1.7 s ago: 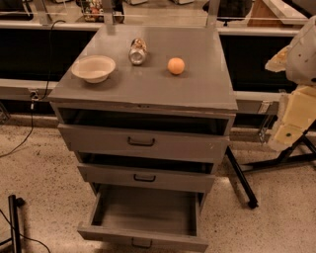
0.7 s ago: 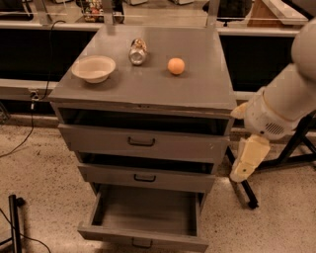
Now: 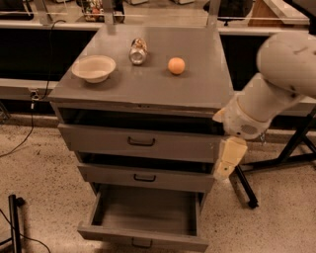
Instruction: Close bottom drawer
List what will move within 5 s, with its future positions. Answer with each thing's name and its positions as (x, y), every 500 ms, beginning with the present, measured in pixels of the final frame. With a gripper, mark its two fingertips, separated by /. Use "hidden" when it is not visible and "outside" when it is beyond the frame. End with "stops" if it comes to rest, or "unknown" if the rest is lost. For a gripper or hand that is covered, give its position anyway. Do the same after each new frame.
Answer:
robot gripper with yellow fingers: (213, 118)/(219, 178) (186, 147)/(193, 205) (171, 158)/(179, 214) (164, 161)/(171, 218) (159, 170)/(164, 226) (154, 178)/(157, 234) (143, 190)/(145, 245) (133, 200)/(134, 251) (132, 203)/(132, 251) (139, 205)/(134, 251) (145, 210)/(140, 251)

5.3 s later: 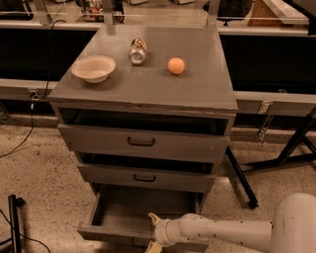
robot gripper with yellow fingers: (149, 214)/(146, 251) (154, 215)/(150, 251) (165, 216)/(159, 251) (170, 217)/(161, 251) (173, 220)/(163, 251) (171, 220)/(163, 248) (169, 215)/(160, 241) (169, 211)/(160, 239) (168, 208)/(159, 234) (169, 204)/(158, 233) (168, 203)/(157, 236)

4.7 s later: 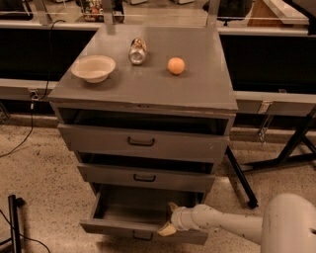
gray bottom drawer with black handle: (145, 211) (145, 211) (145, 211) (145, 211) (145, 210) (145, 207) (146, 202) stops
robot gripper with yellow fingers: (169, 203)/(157, 232) (168, 203)/(157, 238) (166, 203)/(157, 245) (161, 207)/(156, 240) (158, 209)/(154, 233) (156, 208)/(154, 227) (157, 203)/(155, 220) (157, 202)/(155, 222) (159, 199)/(156, 238) (162, 209)/(160, 245) (162, 219)/(161, 243)

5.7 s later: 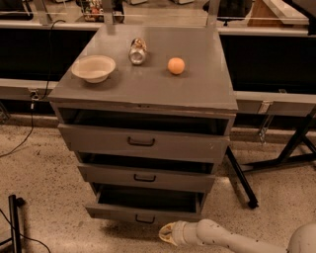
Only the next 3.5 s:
gray bottom drawer with black handle: (147, 200) (147, 200) (147, 200) (147, 199) (147, 197) (148, 195) (148, 192) (148, 190)
robot gripper with yellow fingers: (160, 232)/(159, 235) (162, 230)/(161, 233) (163, 228)/(163, 231) (165, 225)/(165, 228) (167, 219)/(167, 223) (170, 214)/(169, 217) (171, 210)/(170, 213) (172, 207)/(171, 210)

